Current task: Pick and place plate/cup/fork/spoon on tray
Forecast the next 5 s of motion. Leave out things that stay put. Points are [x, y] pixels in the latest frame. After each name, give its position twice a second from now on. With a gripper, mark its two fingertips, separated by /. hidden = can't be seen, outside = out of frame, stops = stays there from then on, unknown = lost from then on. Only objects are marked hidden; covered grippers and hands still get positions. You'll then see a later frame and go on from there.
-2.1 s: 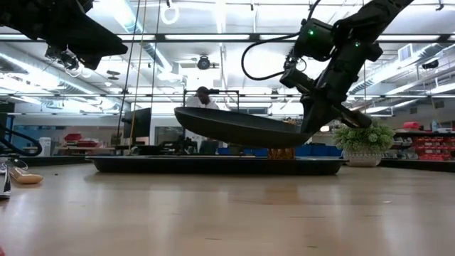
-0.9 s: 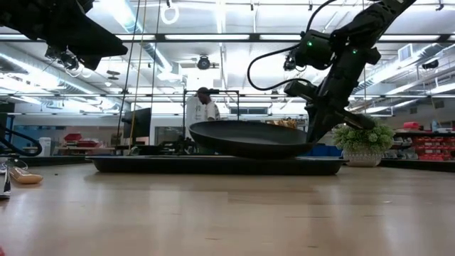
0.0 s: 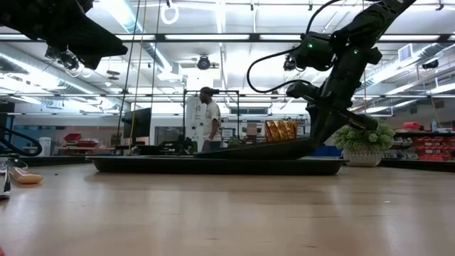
dark round plate: [256, 151] [266, 151] [264, 149] [258, 152] [252, 155] stops
robot's left gripper: [127, 50]/[122, 44] [123, 47]/[116, 40] [123, 47]/[118, 40] [131, 37]/[126, 30] [131, 27]/[125, 18] [128, 71]/[130, 66] [90, 100]/[95, 91] [72, 91]/[82, 84] outside outside outside
robot's right gripper: [312, 143]/[315, 145] [325, 148]/[329, 149] [319, 145]/[324, 148] [311, 141]/[321, 147] [309, 128]/[317, 134] [272, 91]/[274, 98] [266, 90]/[266, 88] [277, 82]/[274, 79] [285, 78]/[276, 76] [285, 71]/[275, 70] [286, 69]/[276, 68]

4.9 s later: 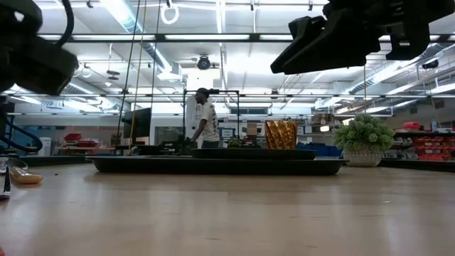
fork with red handle: [3, 201] [3, 201] [3, 201] [3, 201] [3, 201] [3, 201] [14, 210] [38, 219] [105, 185] [163, 148] [179, 129]
robot's left gripper: outside outside outside outside outside outside outside outside [78, 140]/[79, 140] [145, 123]/[145, 123] [159, 108]/[160, 108]
robot's right gripper: [285, 70]/[275, 68] [289, 65]/[277, 65] [286, 58]/[274, 60] [286, 58]/[274, 59] [286, 58]/[274, 59] [285, 57]/[274, 59] [285, 57]/[274, 59] [285, 57]/[274, 59] [281, 60]/[270, 61] [260, 72]/[255, 72] [247, 84]/[247, 83]

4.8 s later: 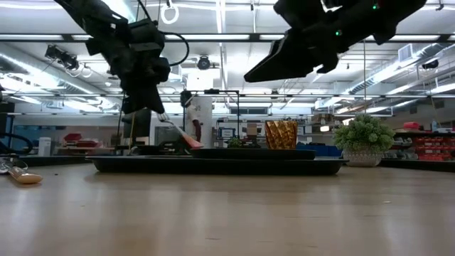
fork with red handle: [182, 132] [174, 125] [166, 144] [178, 150] [188, 154] hidden hidden hidden hidden hidden hidden
robot's left gripper: [162, 113]/[162, 112] [163, 97]/[163, 97] [168, 122]/[168, 122] [178, 138]/[178, 138] [192, 144]/[192, 143] [196, 147]/[196, 146] [199, 149]/[198, 147] [175, 137]/[176, 132] [122, 123]/[121, 120] [74, 122]/[74, 120] [66, 130]/[59, 127]
robot's right gripper: [249, 78]/[247, 77] [242, 78]/[243, 78] [241, 75]/[243, 77] [241, 75]/[243, 77] [240, 73]/[242, 75] [240, 73]/[242, 74] [240, 72]/[242, 74] [240, 73]/[242, 74] [239, 71]/[240, 73] [239, 67]/[239, 69] [238, 66]/[238, 68]

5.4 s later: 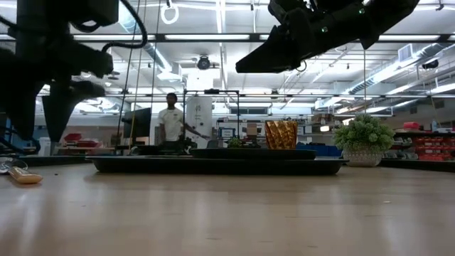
spoon with light orange handle: [21, 174] [21, 174] [26, 168] [32, 162] [47, 154] [101, 141] [156, 141] [171, 151] [173, 156] [174, 159] [174, 159]
robot's left gripper: [55, 141]/[29, 140] [38, 162]/[4, 167] [24, 175]/outside [6, 179]/outside [43, 151]/[37, 151] [108, 130]/[105, 130] [163, 134]/[160, 135] [173, 156]/[171, 156] [172, 160]/[169, 161] [173, 163]/[166, 165] [178, 158]/[168, 160]
robot's right gripper: [238, 65]/[238, 68] [238, 65]/[238, 68] [237, 62]/[237, 65] [237, 61]/[237, 64] [237, 60]/[237, 63] [235, 55]/[235, 59] [235, 53]/[235, 58] [235, 49]/[236, 54] stops

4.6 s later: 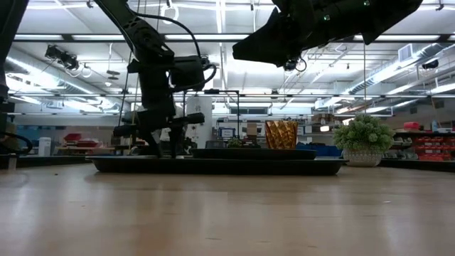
robot's left gripper: [174, 165]/[165, 167] [177, 157]/[167, 160] [181, 129]/[174, 132] [176, 81]/[174, 80] outside outside outside [117, 11]/[117, 11] [93, 2]/[93, 2] outside outside
robot's right gripper: [235, 49]/[236, 54] [235, 48]/[235, 53] [245, 52]/[246, 55] [277, 56]/[277, 59] [306, 40]/[304, 45] [338, 37]/[335, 44] [337, 45]/[337, 51] stops

